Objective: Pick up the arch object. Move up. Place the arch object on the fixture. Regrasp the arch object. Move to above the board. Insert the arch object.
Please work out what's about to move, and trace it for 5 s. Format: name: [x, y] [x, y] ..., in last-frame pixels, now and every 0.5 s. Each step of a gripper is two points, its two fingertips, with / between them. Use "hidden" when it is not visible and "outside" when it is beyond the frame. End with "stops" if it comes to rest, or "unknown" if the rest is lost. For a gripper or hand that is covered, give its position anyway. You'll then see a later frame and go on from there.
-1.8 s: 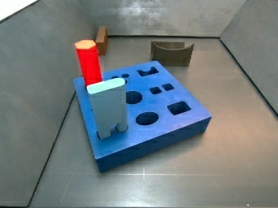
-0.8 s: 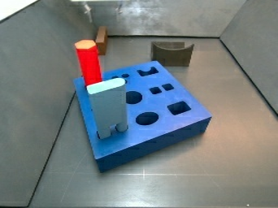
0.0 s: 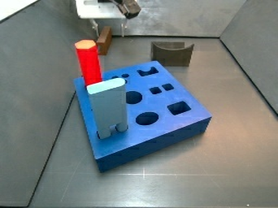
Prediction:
brown arch block: [104, 40] [107, 41] [109, 41] [109, 40] [108, 35] [107, 22] [105, 7] [107, 6] [109, 4] [124, 20] [141, 14]
gripper: [122, 36]/[101, 37] [116, 45]/[106, 45] [117, 44]/[108, 44] [116, 43]/[106, 43] [115, 38]/[106, 39] [115, 27]/[105, 27] [114, 14]/[104, 14] outside [119, 11]/[107, 12] [132, 26]/[120, 26] [146, 32]/[134, 33]

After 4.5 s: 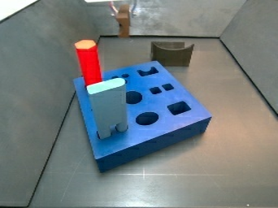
brown arch block: [124, 20] [141, 14] [157, 7] [172, 2] [176, 6] [176, 15] [176, 25] [175, 36] [175, 40] stops
gripper: [132, 26]/[120, 26] [146, 32]/[134, 33] [166, 15]/[153, 16] [180, 6]/[166, 7] [184, 6]/[171, 6] [181, 24]/[169, 24] [180, 46]/[168, 46] [180, 46]/[168, 46] [190, 37]/[163, 36] [194, 14]/[165, 12] outside

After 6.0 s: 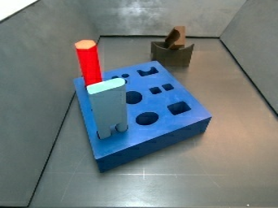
brown arch block: [175, 40] [175, 40] [175, 40] [175, 40] [175, 40] [175, 40] [175, 40] [175, 40] [177, 29] [179, 16] [179, 3]
gripper: outside outside outside outside outside outside [195, 16]/[165, 17] [191, 37]/[163, 38] [186, 35]/[173, 35] [190, 16]/[176, 15] outside

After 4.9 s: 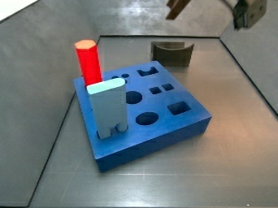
brown arch block: [179, 3] hidden hidden [136, 2] [131, 4] [128, 5] [140, 10] [146, 15] [151, 15] [157, 14] [156, 23]
gripper: outside outside outside outside outside outside outside outside outside outside [169, 4]/[156, 0]

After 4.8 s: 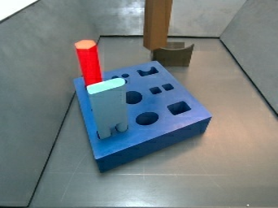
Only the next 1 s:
brown arch block: [158, 16] [153, 35] [147, 41]
gripper: outside [163, 22]/[153, 17] [156, 30]/[147, 24]

